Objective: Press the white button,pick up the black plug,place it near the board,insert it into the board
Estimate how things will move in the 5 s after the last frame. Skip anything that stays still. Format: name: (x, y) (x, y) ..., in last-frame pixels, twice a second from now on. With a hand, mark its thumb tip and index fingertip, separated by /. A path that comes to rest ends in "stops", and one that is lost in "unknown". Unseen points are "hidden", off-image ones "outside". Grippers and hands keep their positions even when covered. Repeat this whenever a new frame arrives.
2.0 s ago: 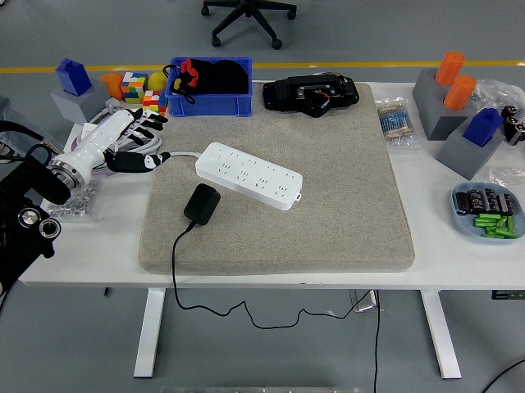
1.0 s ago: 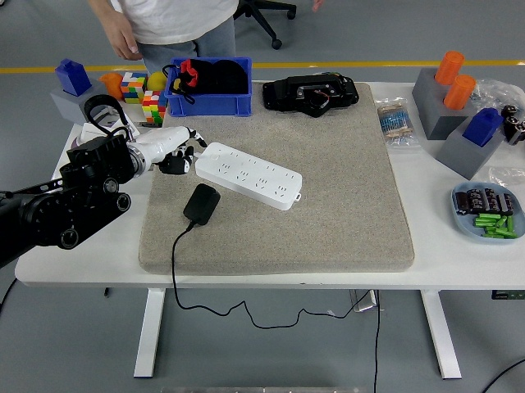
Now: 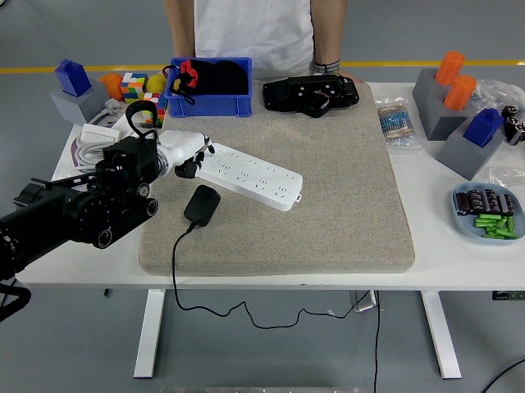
black plug: (202, 204) (202, 204) (202, 204) (202, 205) (203, 207) (203, 210) (204, 212) stops
white and black robot hand: (202, 153)/(213, 152) (203, 157)/(216, 156) (203, 159)/(215, 157) (202, 149)/(214, 148) (201, 157)/(208, 145) (213, 202)/(203, 166) (211, 221)/(197, 179) (215, 224)/(199, 185) (213, 229)/(199, 188) (215, 229)/(205, 192) (214, 224)/(206, 193)
human hand with watch on the right: (332, 82)/(351, 85) (332, 80)/(349, 85) (338, 71)/(345, 70) (347, 80)/(364, 84) (354, 80)/(374, 82) (373, 71)/(386, 69) (288, 116)/(335, 134) (229, 153)/(296, 182) (242, 157)/(296, 182) (248, 158)/(296, 182) (248, 158)/(296, 182)

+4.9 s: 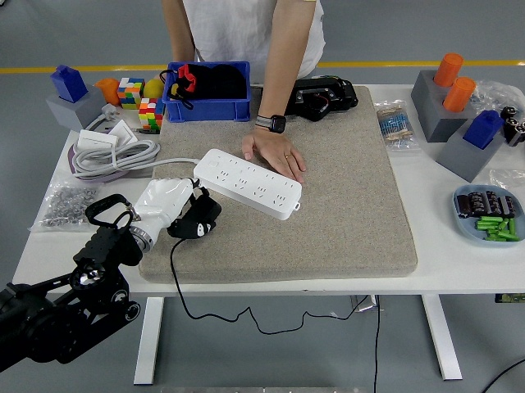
black plug: (202, 215) (200, 214) (203, 193) (213, 176) (215, 176) (210, 180) stops
white and black robot hand: (214, 224)/(207, 193) (212, 223)/(205, 193) (216, 202)/(207, 171) (226, 185)/(217, 155) (228, 185)/(220, 156) (223, 190)/(216, 160) (224, 192)/(216, 162) (226, 197)/(220, 156) (236, 198)/(224, 146) (226, 202)/(217, 147) (222, 201)/(219, 154)
human hand with watch on the right: (248, 158)/(296, 182) (247, 159)/(296, 182) (247, 159)/(296, 182) (249, 163)/(298, 184) (252, 168)/(297, 186) (254, 171)/(294, 187) stops

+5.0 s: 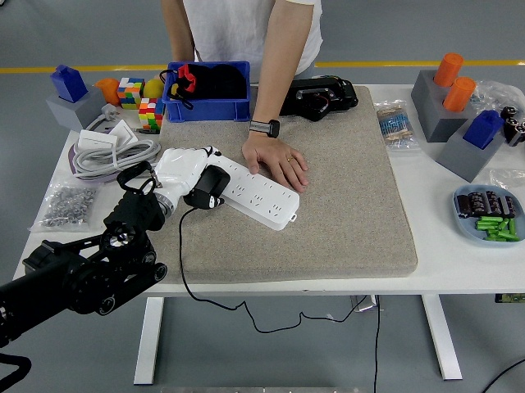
white and black robot hand: (222, 201)/(219, 154) (220, 196)/(215, 152) (221, 199)/(217, 156) (222, 197)/(218, 155) (221, 198)/(217, 156) (223, 198)/(218, 154) (230, 198)/(221, 145) (256, 184)/(234, 129) (235, 222)/(230, 168) (225, 222)/(216, 177) (219, 217)/(209, 173)

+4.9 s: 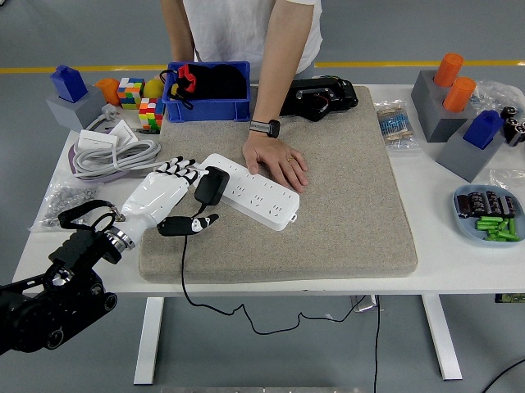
black plug: (212, 185) (219, 183) (221, 179) stops
white and black robot hand: (217, 216)/(208, 172) (225, 219)/(215, 175) (231, 214)/(221, 170) (236, 209)/(226, 165) (232, 196)/(219, 152) (188, 138)/(166, 98) (117, 126)/(86, 96) (77, 131)/(44, 105) (62, 136)/(31, 111) (59, 136)/(30, 112) (56, 135)/(27, 111)
human hand with watch on the right: (254, 173)/(291, 189) (261, 172)/(295, 188) (260, 172)/(294, 188) (259, 172)/(294, 188) (258, 172)/(293, 188) (257, 152)/(285, 170) (253, 96)/(262, 117) outside outside outside outside

